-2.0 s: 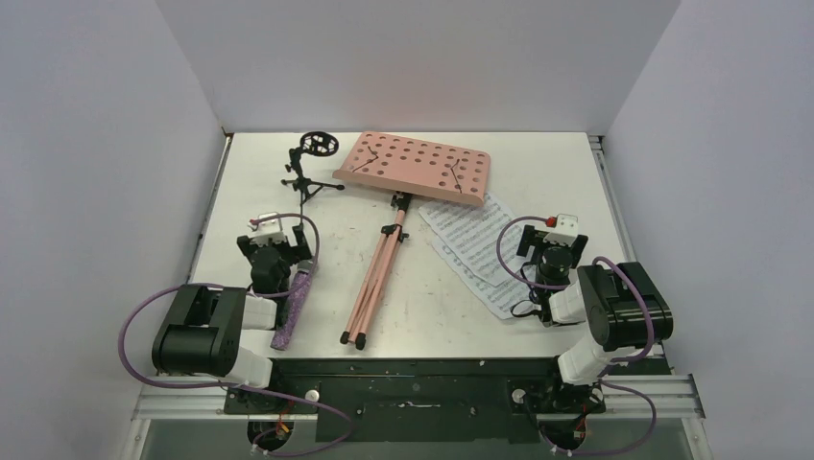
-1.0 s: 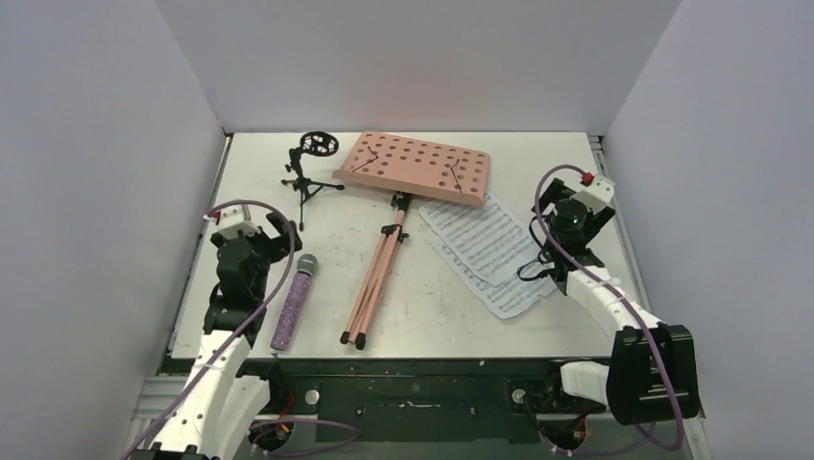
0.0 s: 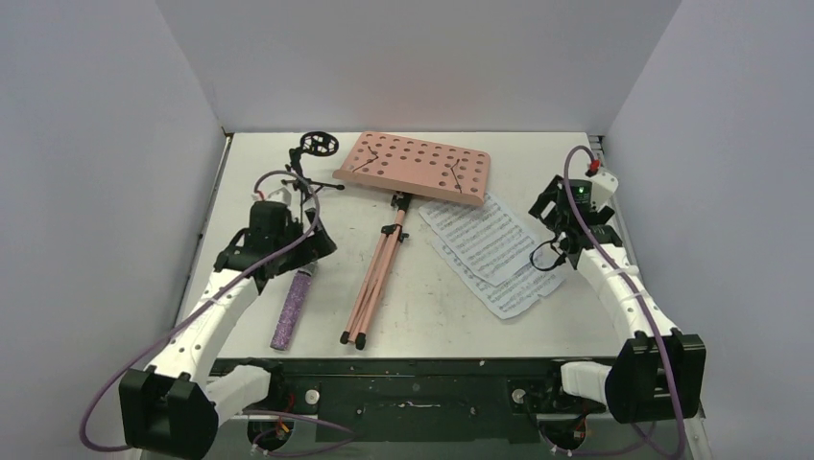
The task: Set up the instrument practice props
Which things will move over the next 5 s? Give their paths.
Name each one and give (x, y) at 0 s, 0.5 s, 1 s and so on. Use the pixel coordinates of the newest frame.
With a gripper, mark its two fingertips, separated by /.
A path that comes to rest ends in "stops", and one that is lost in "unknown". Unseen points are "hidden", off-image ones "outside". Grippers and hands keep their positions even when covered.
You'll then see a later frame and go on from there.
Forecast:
pink music stand: (401, 207) (401, 207) (401, 207) (401, 207) (400, 207) (399, 207) (400, 204) (410, 200) (420, 191) (429, 174) (435, 176)
robot's left gripper: (301, 261)/(335, 247) (345, 268)/(381, 264) (355, 287)/(391, 289) (356, 291)/(387, 294) (357, 295)/(386, 297) (358, 298)/(387, 300) (356, 296)/(388, 298) (360, 292)/(392, 294) (372, 274)/(403, 275) (390, 240)/(414, 243) (395, 227)/(417, 233)
robot's right gripper: (543, 208)/(575, 228) (506, 197)/(533, 217) (482, 185)/(503, 208) (476, 186)/(485, 201) (467, 181)/(471, 191) (455, 179)/(457, 186) (454, 174)/(454, 176) (464, 165)/(465, 167) (473, 154)/(474, 157) (484, 139)/(485, 141) (486, 146)/(487, 148)

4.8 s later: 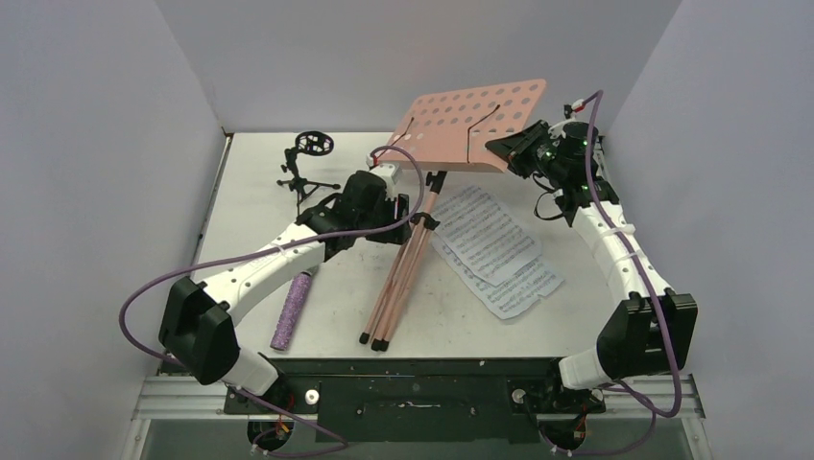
pink music stand: (435, 177) (435, 175) (433, 171) (430, 152) (419, 124) (405, 112) (391, 114) (384, 121) (385, 128) (393, 134) (399, 139)
robot's left gripper: (389, 230)/(410, 233) (401, 239)/(421, 246) (409, 249)/(413, 251) (410, 242)/(415, 243) (409, 216)/(415, 217) (404, 204)/(409, 206) (395, 200)/(401, 202) (389, 195)/(396, 198) (388, 200)/(395, 204) (390, 202)/(397, 206) (389, 207)/(395, 211)
robot's right gripper: (486, 144)/(487, 146) (482, 142)/(483, 144) (482, 138)/(484, 140) (479, 121)/(481, 124) (465, 89)/(467, 90) (454, 83)/(456, 83) (437, 94)/(440, 92) (429, 115)/(433, 111) (433, 144)/(439, 133) (435, 169)/(464, 122) (447, 201)/(479, 146)

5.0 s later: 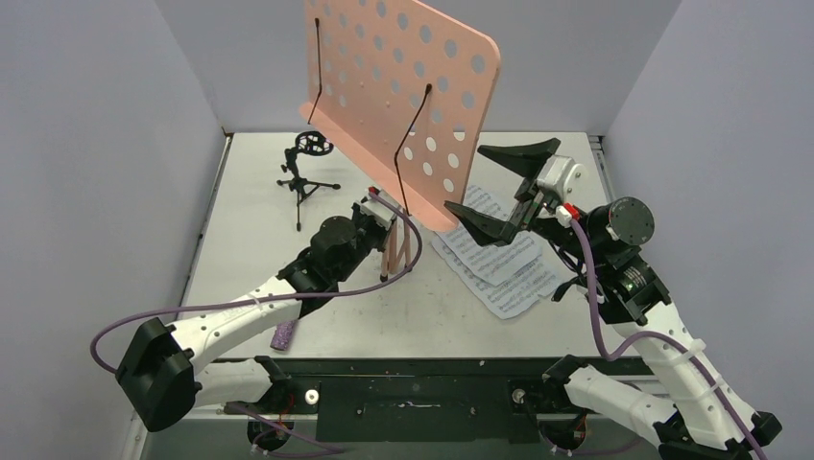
pink music stand: (399, 139) (401, 143) (400, 146) (399, 150) (398, 154) (397, 157) (397, 158) (399, 159) (396, 157) (392, 156) (389, 154)
robot's left gripper: (389, 207)/(395, 211) (388, 210)/(395, 215) (391, 213)/(397, 218) (392, 217)/(398, 222) (395, 223)/(400, 228) (391, 226)/(396, 230) stops
robot's right gripper: (446, 200)/(479, 146) (452, 224)/(479, 172) (456, 253)/(480, 204) (445, 266)/(468, 229) (423, 239)/(446, 205) (402, 192)/(425, 153) (389, 190)/(404, 153) (381, 189)/(389, 160) (379, 185)/(382, 174) stops

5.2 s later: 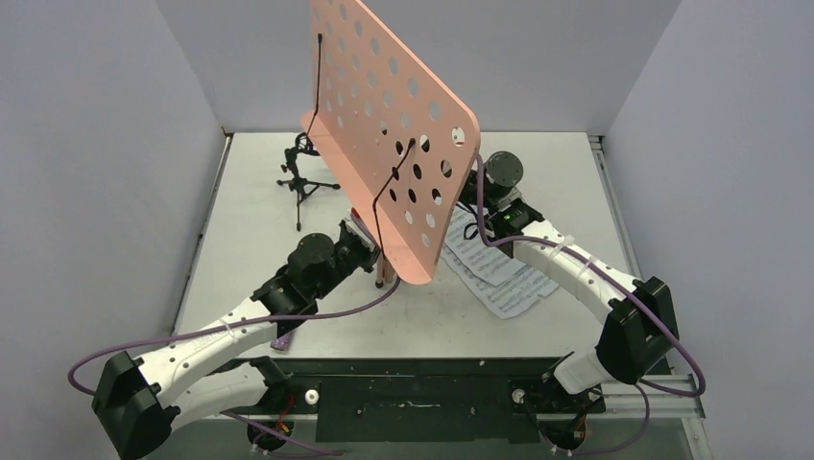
pink music stand: (388, 152) (380, 147) (373, 141) (361, 136) (364, 136) (368, 135) (365, 135) (360, 139) (356, 142) (350, 151) (372, 152)
robot's left gripper: (385, 227)/(390, 232) (381, 227)/(386, 231) (377, 224)/(383, 228) (372, 219)/(378, 223) (366, 217)/(372, 221) (358, 222)/(364, 226) (358, 229)/(364, 233) (359, 232)/(365, 236) (351, 237)/(357, 241) (348, 246)/(354, 249) (367, 241)/(373, 246)
robot's right gripper: (374, 184)/(377, 172) (368, 179)/(371, 168) (362, 175)/(365, 164) (354, 170)/(356, 159) (350, 167)/(352, 156) (349, 169)/(351, 158) (345, 163)/(346, 151) (344, 154)/(346, 141) (340, 159)/(341, 146) (336, 168)/(339, 156) (361, 161)/(366, 149)

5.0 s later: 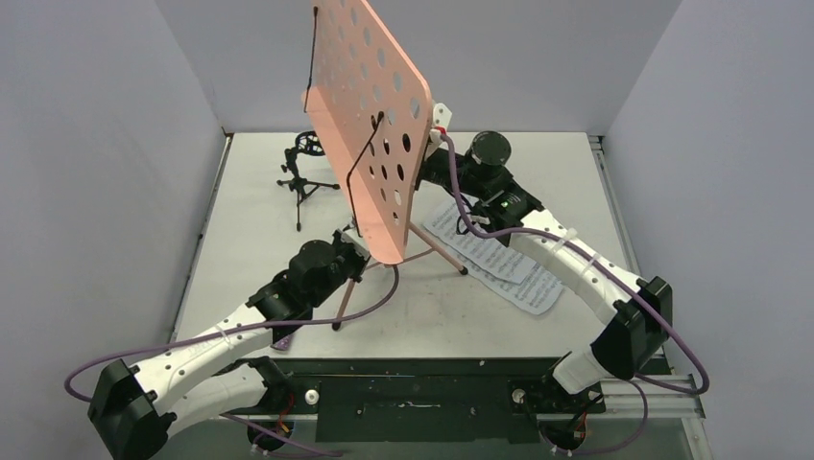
pink music stand: (374, 152) (412, 141) (410, 130) (372, 136) (376, 142) (389, 154) (380, 150) stops
sheet music page: (482, 238) (496, 230) (496, 230) (496, 230) (496, 230) (496, 230) (496, 230) (496, 230) (496, 230) (498, 230) (510, 228)
sheet music page: (509, 264) (528, 255) (528, 255) (528, 255) (528, 255) (528, 255) (528, 255) (528, 255) (528, 255) (531, 255) (546, 248)
robot's left gripper: (370, 241)/(375, 245) (400, 230)/(405, 235) (389, 231)/(394, 236) (376, 240)/(381, 245) (373, 246)/(378, 251) (378, 245)/(382, 249) (367, 242)/(380, 253) (361, 237)/(385, 258) (354, 233)/(383, 257) (346, 230)/(378, 252) (343, 229)/(375, 250)
robot's right gripper: (365, 160)/(370, 149) (405, 148)/(411, 138) (396, 140)/(402, 129) (369, 138)/(375, 127) (372, 145)/(377, 134) (386, 155)/(394, 142) (400, 166)/(425, 130) (437, 169)/(469, 155) (457, 224)/(479, 225) (495, 244)/(515, 252) (524, 236)/(541, 246)

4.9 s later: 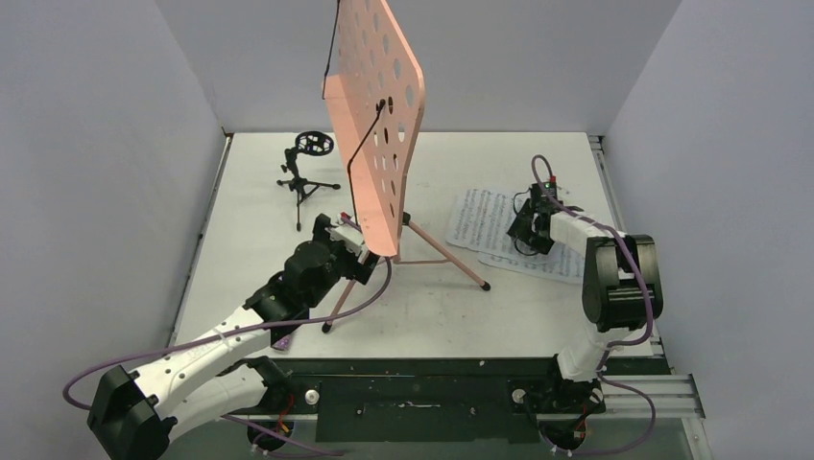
pink music stand: (379, 150) (379, 150) (379, 150) (379, 150) (378, 146) (382, 132) (386, 115) (400, 96) (413, 83) (431, 72) (448, 65)
sheet music page: (505, 227) (542, 231) stops
sheet music page: (541, 249) (581, 241) stops
robot's left gripper: (343, 229)/(375, 250) (348, 228)/(378, 250) (354, 230)/(378, 251) (370, 238)/(385, 253) (378, 243)/(382, 246) (376, 236)/(381, 239) (382, 226)/(387, 229) (396, 218)/(401, 220) (411, 209)/(416, 210) (433, 202)/(438, 203) (454, 199)/(459, 199)
robot's right gripper: (516, 238)/(533, 248) (556, 226)/(574, 241) (475, 204)/(501, 208) (436, 249)/(459, 233) (433, 253)/(456, 238) (430, 239)/(454, 227) (432, 219)/(457, 211) (434, 202)/(459, 197) (440, 189)/(464, 187) (448, 177)/(473, 180) (455, 170)/(481, 175)

